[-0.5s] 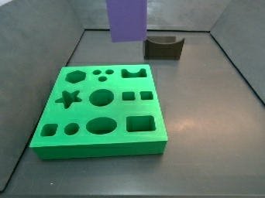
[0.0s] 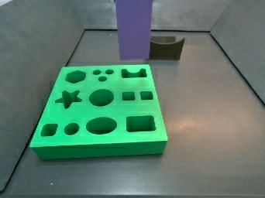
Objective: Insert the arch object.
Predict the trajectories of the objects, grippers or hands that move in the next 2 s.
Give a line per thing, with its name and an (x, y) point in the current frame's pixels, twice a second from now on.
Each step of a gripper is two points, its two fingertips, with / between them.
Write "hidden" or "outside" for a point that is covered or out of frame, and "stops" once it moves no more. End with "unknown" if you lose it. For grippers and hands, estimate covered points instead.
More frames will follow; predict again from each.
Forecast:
purple arch block: (134, 28) (133, 34) (132, 41) (139, 40) (136, 49)
robot gripper: (115, 2)/(153, 2) (115, 18)/(151, 18) (116, 34)/(149, 33) (122, 33)/(156, 33) (120, 43)/(152, 43)

